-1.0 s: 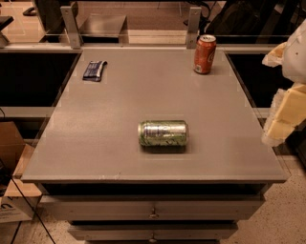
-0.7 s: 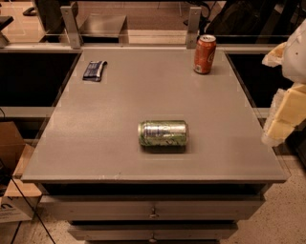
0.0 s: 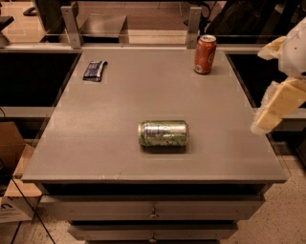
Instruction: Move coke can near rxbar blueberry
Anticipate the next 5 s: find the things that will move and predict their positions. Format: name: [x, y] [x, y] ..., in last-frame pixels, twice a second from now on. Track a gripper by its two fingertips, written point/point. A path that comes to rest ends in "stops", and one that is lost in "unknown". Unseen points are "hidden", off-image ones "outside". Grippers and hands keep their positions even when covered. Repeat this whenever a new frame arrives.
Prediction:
red coke can: [205, 54] [205, 54] [205, 54] [205, 54] [205, 54] [205, 54] [205, 54] [205, 54] [205, 54] [203, 54] [199, 50]
robot gripper: [256, 130]/[260, 54] [250, 117]/[258, 46] [239, 101]/[254, 38] [225, 83]/[250, 29] [212, 66]/[246, 21] [207, 63]/[238, 24] [203, 61]/[231, 28] [196, 58]/[221, 31] [186, 57]/[207, 35] [187, 57]/[198, 42] [185, 52]/[192, 41]

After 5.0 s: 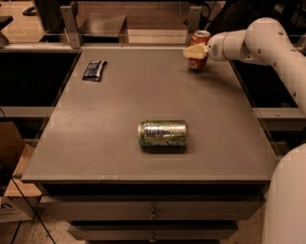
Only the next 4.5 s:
red coke can: [199, 50] [189, 40] [188, 41] [171, 40] [148, 43] [132, 50] [120, 54] [112, 60] [109, 61] [114, 67]
robot gripper: [185, 52]/[192, 41] [176, 42]/[183, 31] [175, 42]/[182, 31] [159, 42]/[166, 31] [135, 46]/[142, 34] [119, 52]/[126, 40] [106, 58]/[114, 45] [98, 64]/[106, 51] [94, 66]/[103, 52] [90, 71]/[103, 49]

